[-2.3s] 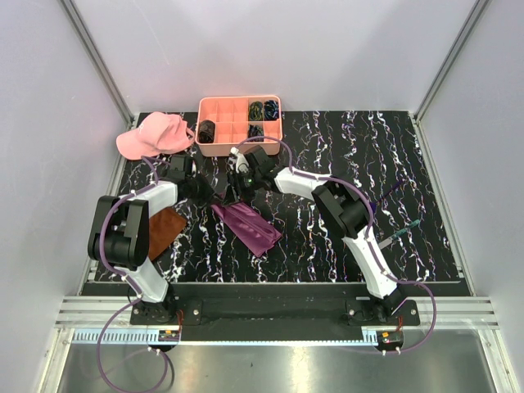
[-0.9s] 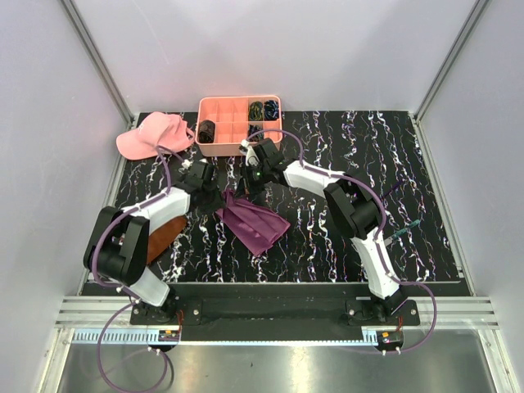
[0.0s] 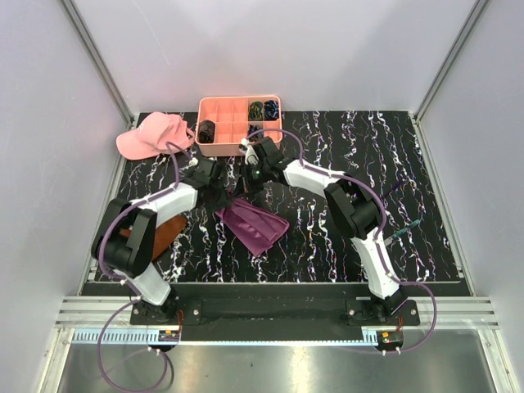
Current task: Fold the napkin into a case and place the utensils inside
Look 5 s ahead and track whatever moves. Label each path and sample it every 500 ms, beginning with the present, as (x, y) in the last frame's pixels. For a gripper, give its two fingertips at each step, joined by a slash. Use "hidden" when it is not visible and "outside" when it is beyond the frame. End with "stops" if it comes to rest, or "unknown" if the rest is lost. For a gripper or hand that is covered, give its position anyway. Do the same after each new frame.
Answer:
purple satin napkin: (252, 225) (249, 224) (247, 224) (246, 224) (245, 224) (244, 222) (243, 222) (243, 221) (242, 220) (243, 221) (247, 222)
robot's left gripper: (221, 208)/(229, 205) (220, 194)/(223, 192) (216, 202)/(218, 200) (216, 203)/(217, 202) (216, 202)/(217, 202) (216, 202)/(216, 202) (213, 200)/(214, 199) (208, 197)/(209, 197) (208, 198)/(209, 197) (208, 200)/(209, 199) (218, 203)/(222, 200)
robot's right gripper: (234, 197)/(234, 197) (228, 194)/(228, 194) (226, 199)/(228, 199) (223, 200)/(227, 199) (218, 200)/(227, 198) (223, 196)/(224, 196) (223, 197)/(224, 196) (220, 197)/(227, 195) (217, 190)/(225, 188) (223, 191)/(223, 191) (225, 192)/(225, 192)

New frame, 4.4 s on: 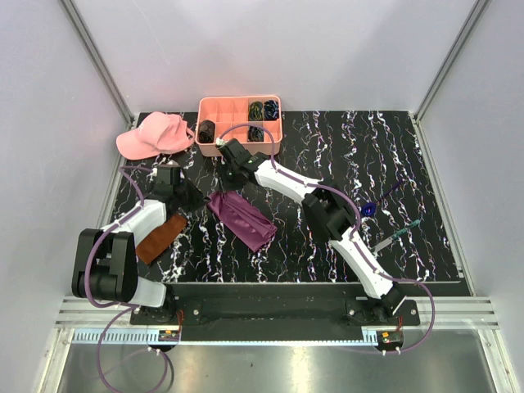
purple satin napkin: (242, 220) (246, 222) (250, 222) (250, 223) (250, 223) (250, 224) (250, 226) (249, 228) stops
robot's left gripper: (208, 200)/(209, 199) (213, 203)/(216, 200) (218, 206)/(222, 204) (220, 204)/(226, 203) (218, 205)/(219, 205) (217, 197)/(217, 197) (218, 204)/(218, 204) (218, 203)/(218, 203) (216, 208)/(219, 207) (200, 216)/(202, 214) (205, 220)/(205, 220)
robot's right gripper: (221, 192)/(225, 191) (224, 193)/(224, 193) (231, 193)/(231, 193) (228, 193)/(228, 193) (229, 195)/(229, 195) (227, 197)/(227, 197) (222, 204)/(222, 204) (219, 209)/(219, 209) (218, 214)/(218, 214) stops

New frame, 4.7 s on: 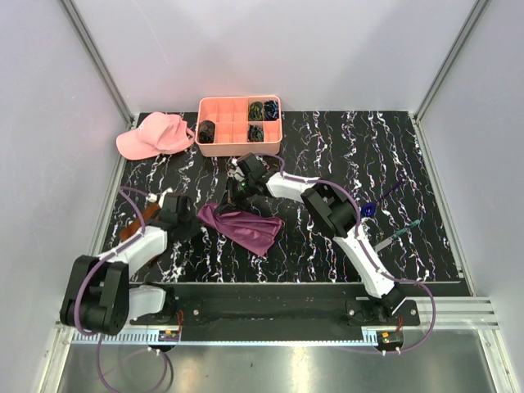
purple satin napkin: (245, 228) (246, 232) (247, 236) (257, 233) (262, 232) stops
robot's left gripper: (199, 229)/(199, 229) (206, 219)/(206, 219) (209, 217)/(209, 217) (214, 214)/(220, 211) (234, 207)/(238, 206) (231, 198)/(240, 195) (241, 203)/(247, 202) (240, 198)/(245, 199) (243, 193)/(243, 193) (240, 197)/(244, 198) (236, 203)/(242, 204)
robot's right gripper: (217, 215)/(217, 215) (213, 217)/(213, 217) (216, 217)/(216, 217) (244, 210)/(244, 210) (244, 206)/(244, 206) (251, 195)/(251, 195) (251, 196)/(251, 196) (251, 198)/(251, 198) stops

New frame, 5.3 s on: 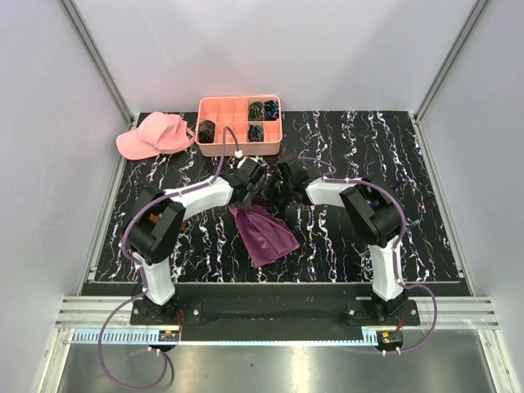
robot's left gripper: (239, 204)/(239, 204) (238, 208)/(238, 208) (233, 213)/(233, 213) (230, 214)/(230, 214) (229, 210)/(229, 210) (229, 210)/(229, 210) (231, 206)/(231, 206) (228, 215)/(228, 215) (228, 215)/(228, 215) (229, 215)/(229, 215) (234, 215)/(234, 215)
robot's right gripper: (250, 202)/(250, 202) (240, 203)/(240, 203) (233, 212)/(233, 212) (231, 210)/(239, 213) (231, 216)/(231, 216) (226, 220)/(229, 221) (231, 216)/(237, 218) (234, 219)/(238, 220) (238, 217)/(241, 219) (238, 216)/(238, 216) (233, 220)/(233, 220)

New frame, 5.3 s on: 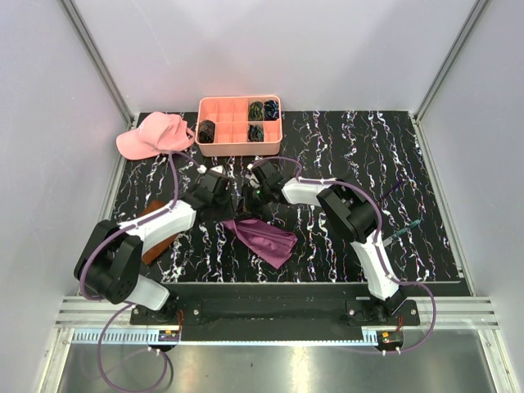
robot's left gripper: (235, 215)/(235, 215) (229, 217)/(229, 217) (230, 215)/(230, 215) (232, 211)/(232, 211) (231, 212)/(238, 211) (228, 207)/(239, 205) (229, 228)/(239, 226) (247, 234)/(252, 232) (251, 235)/(254, 234) (254, 240)/(256, 239) (257, 247)/(258, 247)
robot's right gripper: (233, 221)/(233, 221) (233, 221)/(233, 221) (233, 222)/(233, 222) (246, 212)/(248, 213) (266, 221)/(270, 222) (269, 228)/(275, 229) (271, 232)/(285, 230) (274, 246)/(289, 237) (276, 249)/(287, 241) (277, 249)/(288, 241) (282, 246)/(285, 243)

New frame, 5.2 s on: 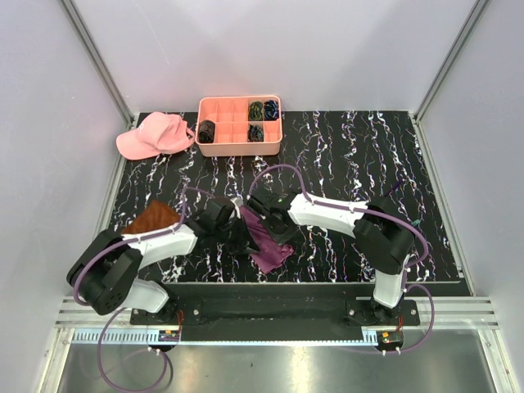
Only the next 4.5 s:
robot's left gripper: (259, 250)/(260, 250) (265, 253)/(265, 253) (266, 254)/(266, 254) (257, 251)/(258, 251) (257, 255)/(257, 255) (249, 252)/(251, 251) (254, 229)/(256, 228) (258, 236)/(258, 235) (256, 237)/(256, 237) (254, 232)/(254, 232)
robot's right gripper: (283, 243)/(284, 243) (278, 247)/(278, 247) (267, 256)/(267, 256) (267, 261)/(267, 261) (265, 261)/(265, 261) (258, 264)/(262, 263) (256, 264)/(266, 263) (255, 263)/(270, 261) (265, 249)/(281, 247) (266, 242)/(271, 242)

